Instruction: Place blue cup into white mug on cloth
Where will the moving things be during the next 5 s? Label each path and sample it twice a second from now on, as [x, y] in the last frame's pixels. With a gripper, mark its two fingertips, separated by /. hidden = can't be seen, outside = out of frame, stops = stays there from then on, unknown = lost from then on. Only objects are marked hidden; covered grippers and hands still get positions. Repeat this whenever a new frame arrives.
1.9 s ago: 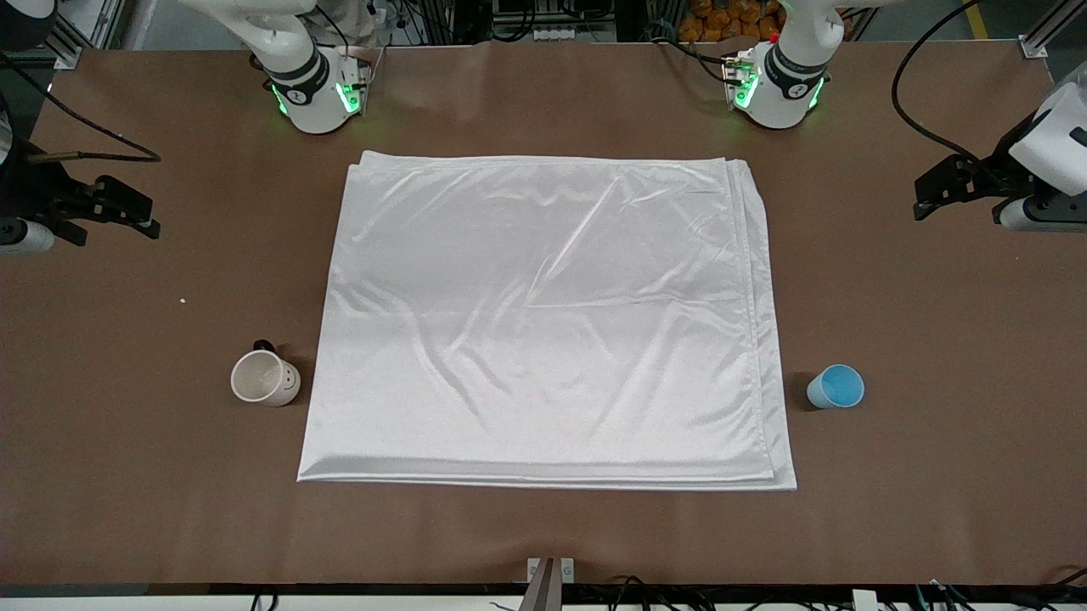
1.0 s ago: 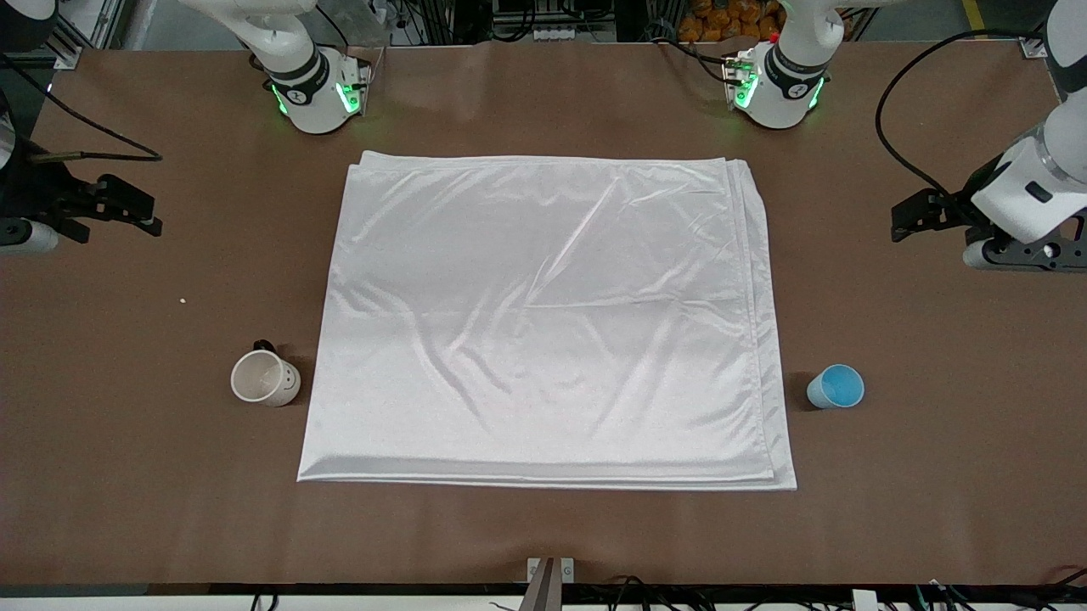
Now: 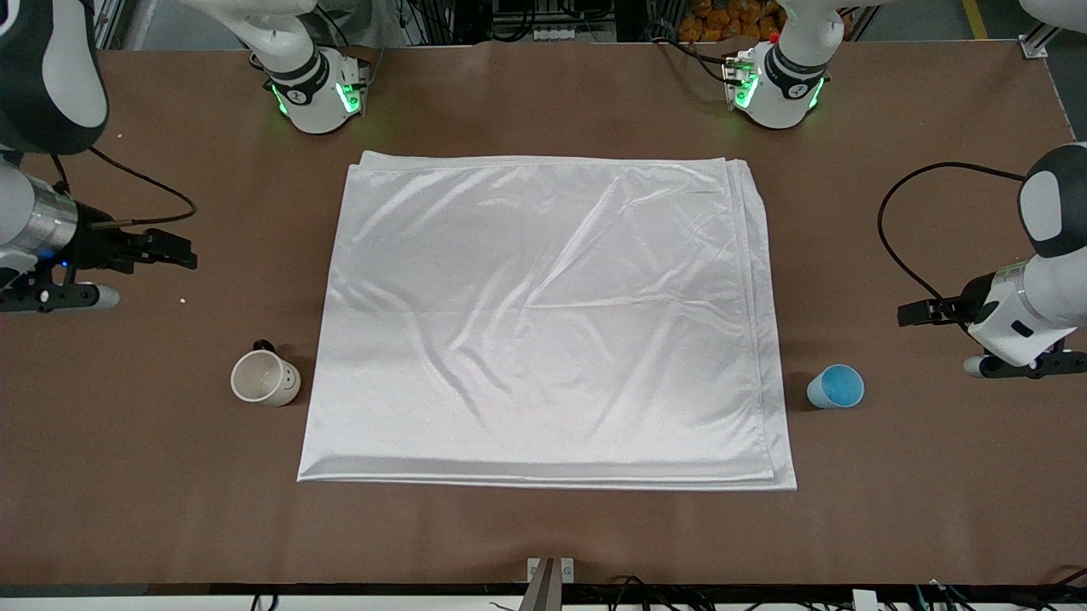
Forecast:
white mug: [265, 377] [265, 377] [265, 377] [265, 377] [265, 377] [265, 379] [264, 383] [261, 391] [305, 389] [394, 371] [475, 356]
blue cup: [836, 387] [836, 387] [836, 387] [836, 387] [836, 387] [836, 393] [840, 398] [851, 400] [844, 403] [808, 402] [760, 395]
robot's left gripper: [901, 321]/[960, 317] [893, 350]/[948, 346] [881, 366]/[934, 362] [853, 380]/[902, 377] [843, 392]/[891, 390] [846, 399]/[869, 398] [857, 402]/[860, 401] [872, 404]/[875, 404] [865, 402]/[867, 401] [827, 399]/[829, 398] [776, 391]/[778, 390]
robot's right gripper: [135, 267]/[193, 262] [188, 303]/[239, 299] [214, 332]/[262, 327] [226, 345]/[272, 339] [239, 348]/[278, 342] [247, 354]/[274, 350] [256, 355]/[265, 354] [250, 363]/[259, 361] [296, 358]/[306, 357] [394, 335]/[404, 335] [489, 319]/[499, 320]

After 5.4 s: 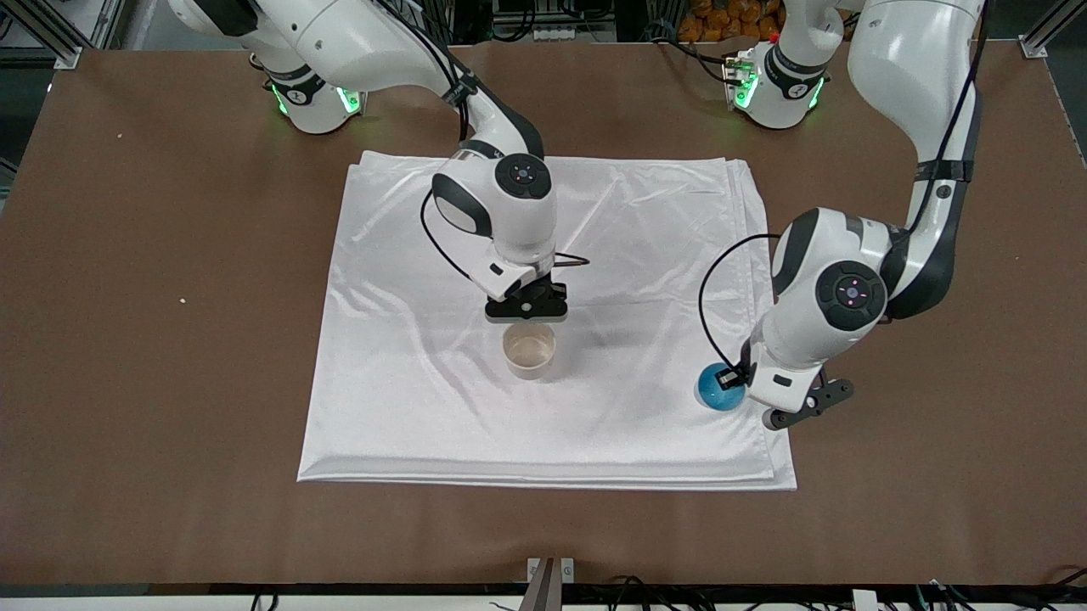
blue cup: [720, 387] [694, 376] [667, 364] [640, 353] [603, 339] [558, 329] [545, 335] [542, 344] [544, 350] stops
robot's left gripper: [735, 381]/[737, 380] [690, 363]/[692, 362] [669, 352]/[671, 351] [657, 346]/[659, 345] [618, 330]/[621, 329] [575, 318]/[577, 317] [555, 328]/[557, 327] [558, 333]/[560, 332] [562, 342]/[564, 341] stops
robot's right gripper: [522, 320]/[531, 319] [539, 329]/[548, 328] [532, 334]/[548, 333] [519, 331]/[568, 327] [453, 308]/[511, 310] [272, 257]/[343, 258] [127, 263]/[197, 260] [110, 267]/[178, 267] [120, 270]/[186, 269] [109, 276]/[177, 272] [113, 278]/[179, 275]

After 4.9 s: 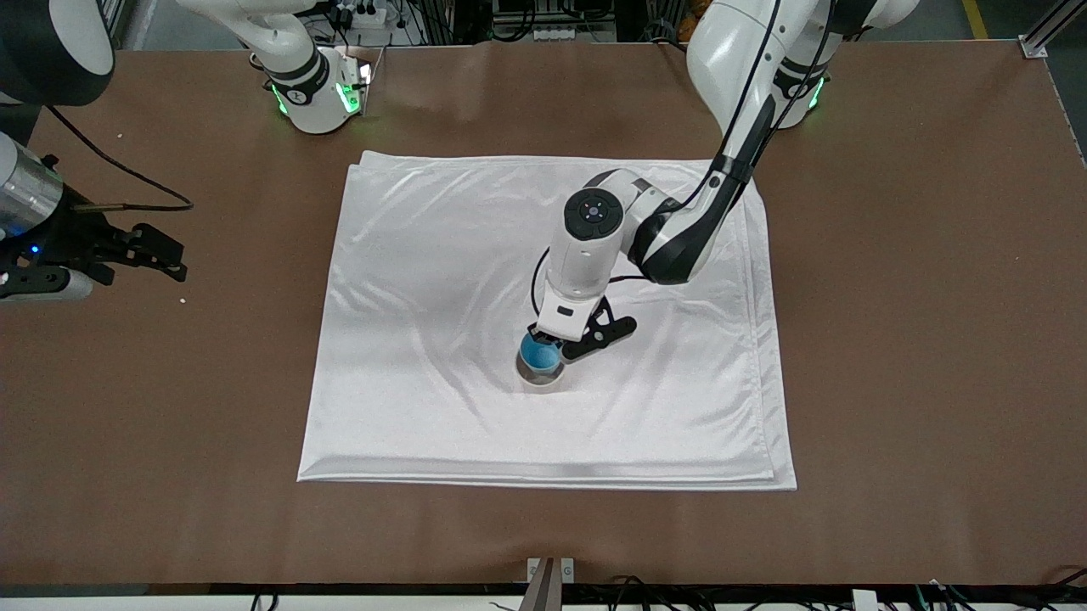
robot's left gripper: [556, 342]/[559, 341] [543, 350]/[576, 336] [596, 387]/[639, 365] [718, 430]/[763, 408] [802, 421]/[855, 409] [869, 364]/[925, 357] [888, 290]/[951, 288] [921, 261]/[989, 258] [913, 231]/[982, 233] [904, 223]/[970, 226] [912, 206]/[980, 209]
robot's right gripper: [114, 278]/[181, 275] [110, 278]/[177, 275] [104, 277]/[171, 275] [93, 261]/[161, 260] [69, 251]/[140, 250] [67, 253]/[139, 252] [62, 255]/[135, 254] [60, 256]/[133, 254] [72, 243]/[143, 241] [80, 232]/[150, 231] [81, 231]/[151, 230]

